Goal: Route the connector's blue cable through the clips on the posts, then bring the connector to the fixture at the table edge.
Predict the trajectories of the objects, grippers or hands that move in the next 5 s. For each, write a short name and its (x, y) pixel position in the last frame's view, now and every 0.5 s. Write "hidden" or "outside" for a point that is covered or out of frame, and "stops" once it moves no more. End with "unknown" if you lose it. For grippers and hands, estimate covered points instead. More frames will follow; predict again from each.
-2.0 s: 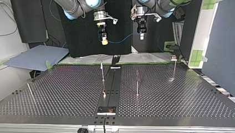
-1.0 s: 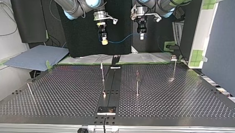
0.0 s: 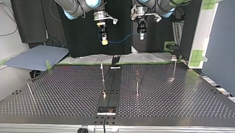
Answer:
blue cable with connector: (120, 42) (120, 42) (120, 42) (120, 42) (120, 42) (121, 40) (121, 40) (120, 40) (120, 41) (121, 47) (122, 54)
robot's left gripper: (141, 38) (141, 38) (141, 38) (141, 38) (141, 38) (141, 38) (141, 38) (140, 37) (141, 38) (144, 42) (144, 52)
robot's right gripper: (105, 42) (105, 42) (105, 42) (105, 42) (105, 42) (106, 40) (106, 40) (106, 40) (104, 41) (104, 50) (103, 56)

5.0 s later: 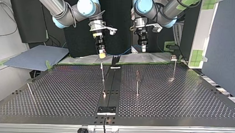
blue cable with connector: (122, 54) (123, 56) (125, 59) (126, 64) (125, 65) (125, 67) (125, 68) (125, 69) (125, 69) (124, 70) (124, 71)
robot's left gripper: (144, 51) (149, 58) (152, 61) (153, 66) (153, 71) (152, 73) (153, 75) (152, 77) (153, 81) (153, 83) (152, 84)
robot's right gripper: (103, 55) (101, 59) (100, 62) (101, 65) (99, 66) (97, 67) (97, 67) (97, 68) (95, 69) (96, 71) (93, 74)

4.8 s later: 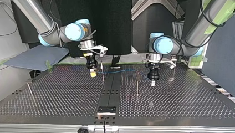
blue cable with connector: (124, 71) (123, 72) (122, 74) (122, 74) stops
robot's left gripper: (153, 85) (152, 86) (153, 87) (152, 86) (152, 84) (148, 81) (147, 76) (147, 73) (145, 73) (143, 71) (143, 71)
robot's right gripper: (94, 73) (92, 76) (90, 77) (91, 76) stops

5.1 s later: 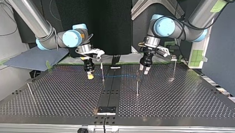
robot's left gripper: (143, 71) (140, 71) (138, 70) (138, 70) (134, 69) (127, 69) (118, 69) (121, 69) (125, 71) (126, 75) (124, 75)

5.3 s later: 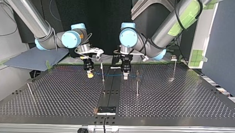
blue cable with connector: (122, 75) (122, 75) (122, 74) (122, 73) (121, 71) (121, 68) (121, 65) (121, 62) (121, 60) (120, 58) (119, 57)
robot's left gripper: (125, 76) (125, 77) (125, 77) (125, 77) (125, 74) (123, 71) (121, 67) (121, 63) (117, 59) (115, 57) (115, 57)
robot's right gripper: (91, 74) (91, 73) (91, 73) (92, 73) (92, 71) (93, 67) (91, 62) (91, 60) (90, 56) (90, 54) (88, 53)

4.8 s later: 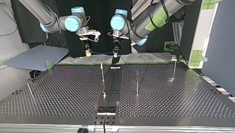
blue cable with connector: (119, 57) (119, 57) (119, 57) (119, 58) (118, 58) (117, 58) (116, 59) (116, 59) (115, 61) (115, 63) (115, 64)
robot's left gripper: (115, 56) (116, 57) (116, 56) (116, 57) (115, 57) (114, 58) (112, 58) (112, 59) (111, 61) (112, 63) (112, 64)
robot's right gripper: (89, 53) (87, 52) (84, 54) (85, 57) (82, 57) (81, 56) (80, 57) (77, 59) (77, 60) (76, 61) (75, 62)

